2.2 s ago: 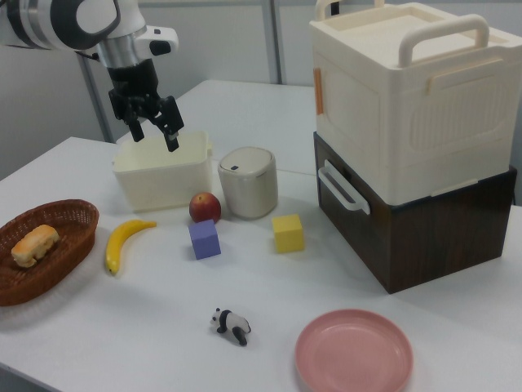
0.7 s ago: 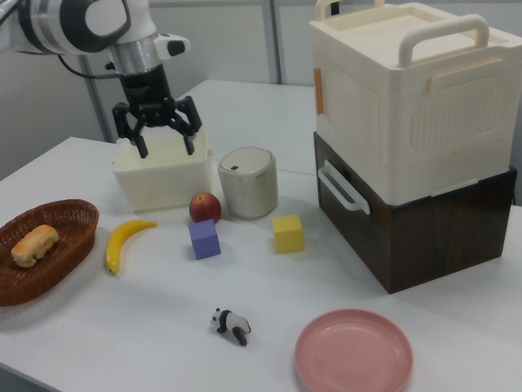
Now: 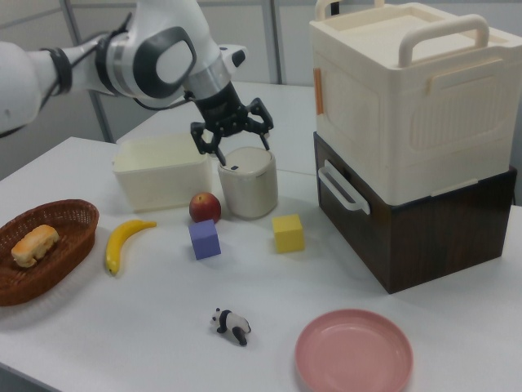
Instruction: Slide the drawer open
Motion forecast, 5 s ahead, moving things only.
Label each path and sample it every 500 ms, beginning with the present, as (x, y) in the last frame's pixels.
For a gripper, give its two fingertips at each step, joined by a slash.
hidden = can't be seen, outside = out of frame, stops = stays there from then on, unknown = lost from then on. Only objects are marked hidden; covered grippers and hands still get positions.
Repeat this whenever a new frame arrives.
gripper: (269, 149)/(229, 165) (296, 164)/(257, 180) (316, 170)/(277, 185) (329, 174)/(291, 188) (337, 173)/(299, 188) (338, 176)/(301, 191) (340, 178)/(303, 194) (341, 183)/(304, 199) (341, 183)/(304, 198) (342, 186)/(306, 202) (342, 187)/(307, 202)

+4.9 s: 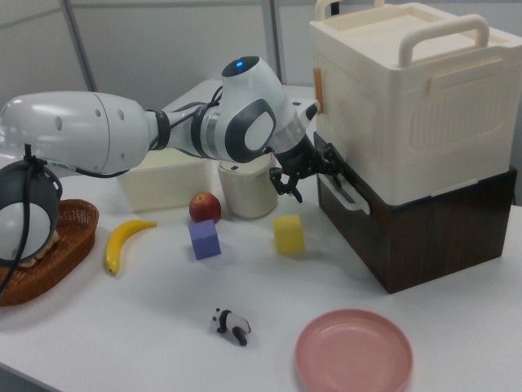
gripper: (342, 186)/(306, 202) (340, 189)/(312, 201) (339, 189)/(314, 200) (338, 190)/(316, 199) (338, 190)/(317, 199) (340, 192)/(321, 200) (342, 193)/(325, 200) (340, 193)/(329, 198) (338, 196)/(331, 199) stops

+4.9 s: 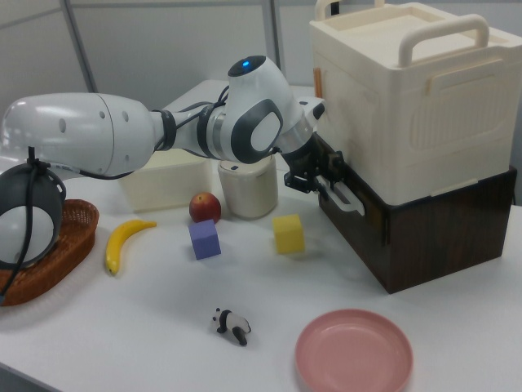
dark wooden drawer with white handle: (383, 187) (383, 186) (379, 186) (375, 187) (371, 187) (363, 188) (354, 190) (344, 192) (336, 194) (331, 195) (326, 196)
gripper: (337, 196)/(332, 199) (337, 196)/(331, 198) (335, 196)/(330, 198) (332, 196)/(327, 198) (327, 195)/(322, 198) (319, 197)/(314, 200) (308, 200)/(304, 202) (299, 202)/(295, 204) (292, 204)/(288, 206) (286, 205)/(282, 207) (283, 206)/(278, 208)

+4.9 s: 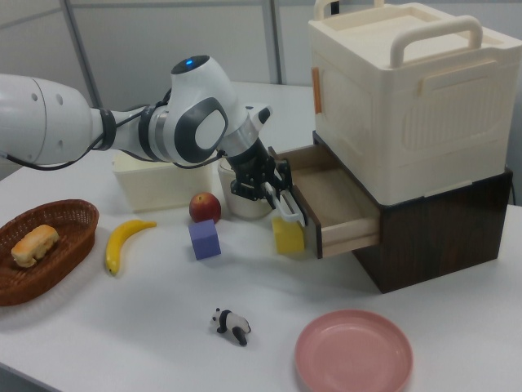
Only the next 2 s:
gripper: (283, 206)/(279, 208) (279, 203)/(266, 210) (285, 195)/(248, 211) (243, 198)/(203, 206) (209, 182)/(176, 179)

